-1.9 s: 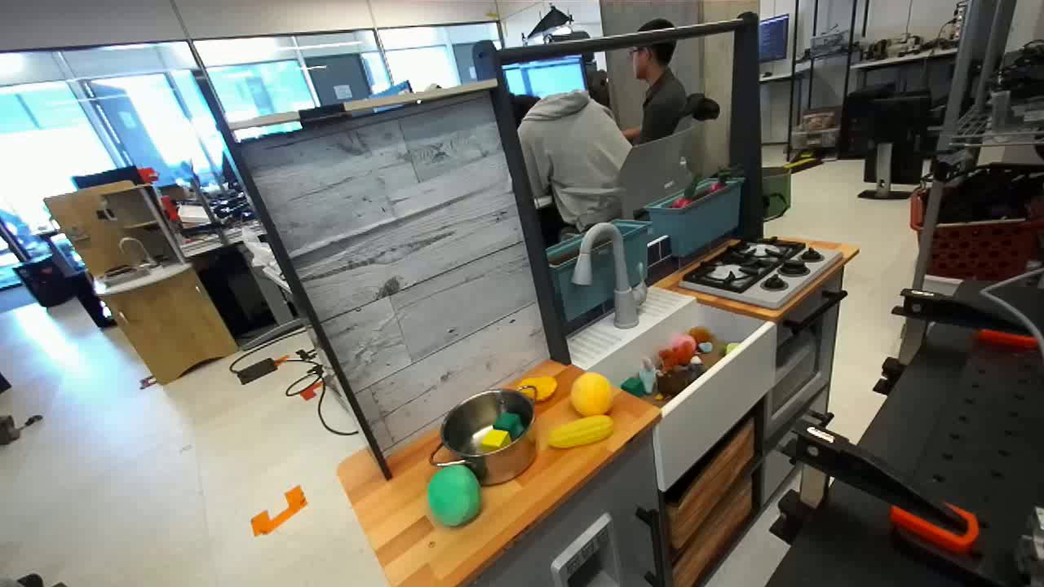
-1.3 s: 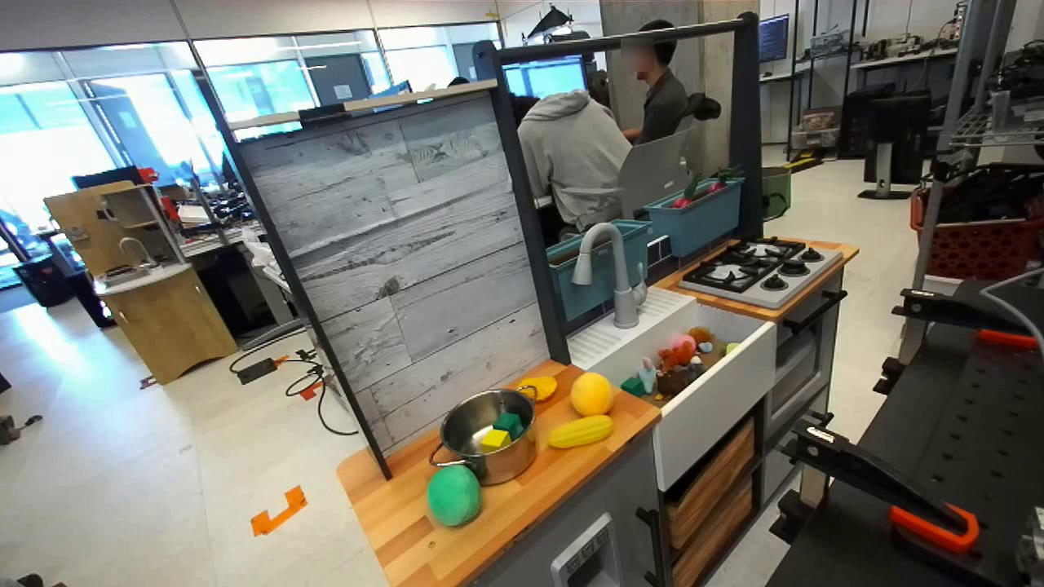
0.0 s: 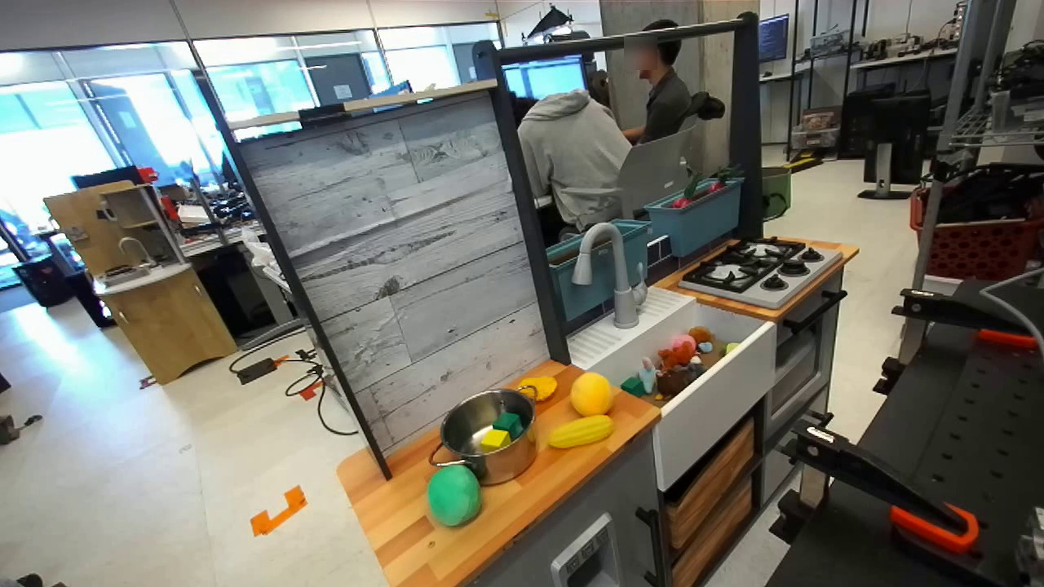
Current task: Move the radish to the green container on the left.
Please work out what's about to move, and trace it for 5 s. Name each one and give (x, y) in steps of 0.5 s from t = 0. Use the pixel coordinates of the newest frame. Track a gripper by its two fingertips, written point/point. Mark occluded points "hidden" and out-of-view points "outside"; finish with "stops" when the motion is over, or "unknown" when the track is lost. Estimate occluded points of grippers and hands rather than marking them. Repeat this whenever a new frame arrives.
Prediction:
gripper: outside (770, 93)/(717, 155) (790, 129)/(731, 183) (762, 214)/(706, 239) (735, 221)/(688, 227) (725, 192)/(685, 189) (756, 185)/(717, 180) (751, 209)/(715, 199) (728, 219)/(692, 210) (729, 213)/(690, 209) (724, 210)/(685, 210)

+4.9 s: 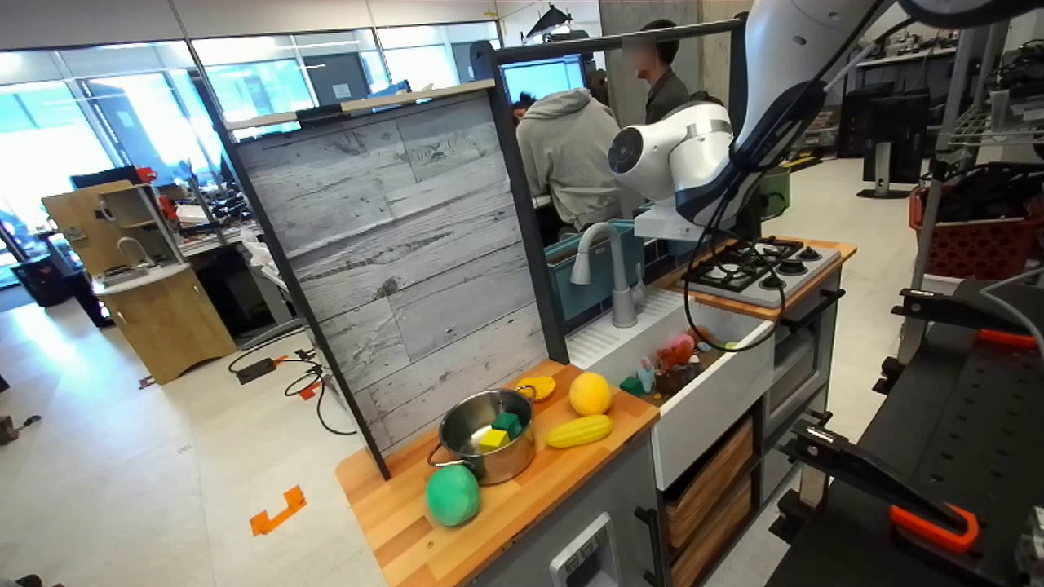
gripper: (725, 210)/(686, 209) (699, 210)/(659, 210) (693, 189)/(654, 183) (709, 161)/(671, 152) (755, 151)/(715, 144) (757, 163)/(718, 157) (740, 171)/(702, 161) (724, 176)/(687, 163) (723, 180)/(687, 166) (724, 176)/(700, 166) (725, 174)/(702, 163)

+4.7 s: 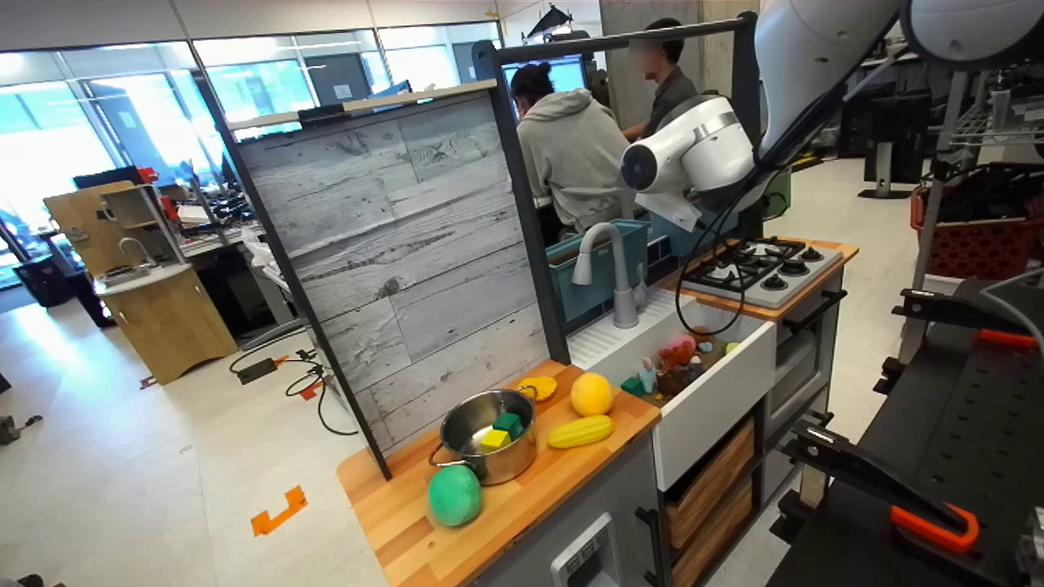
red toy radish: hidden hidden (684, 202) (685, 202) hidden hidden (690, 152) (659, 173) (625, 178) (591, 176) (582, 184)
gripper: (722, 172)/(707, 165) (725, 176)/(694, 160) (704, 182)/(669, 166) (699, 185)/(671, 172) (693, 182)/(685, 178) (702, 166)/(700, 165) (703, 112)/(701, 111) (670, 136)/(668, 135) (630, 143)/(629, 142) (598, 141)/(597, 140) (587, 151)/(585, 150)

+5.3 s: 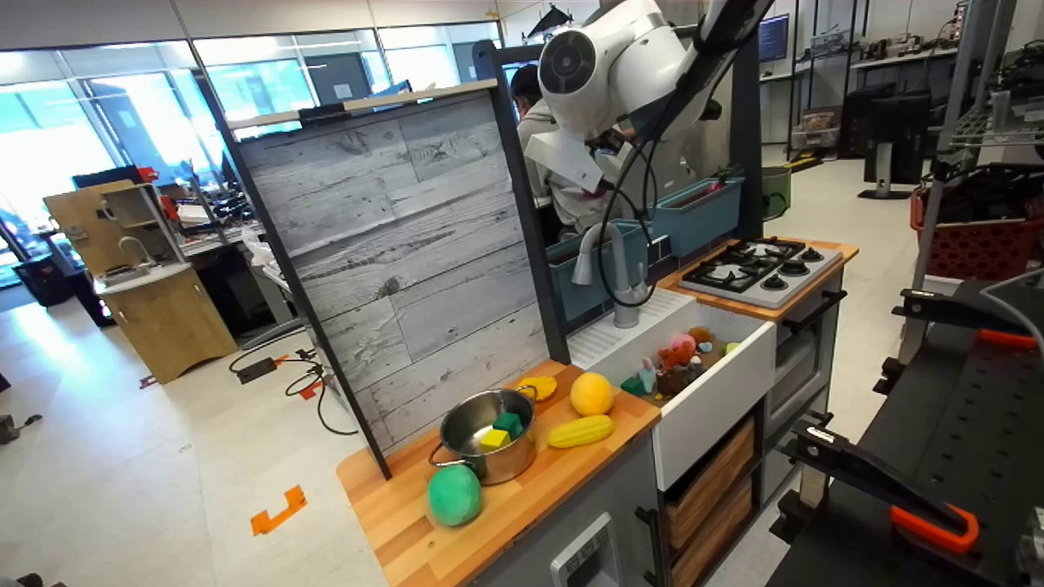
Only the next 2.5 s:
gripper: (598, 147)/(596, 146) (620, 139)/(617, 138) (636, 143)/(633, 143) (649, 136)/(647, 136) (649, 133)/(646, 133) (632, 151)/(629, 151)

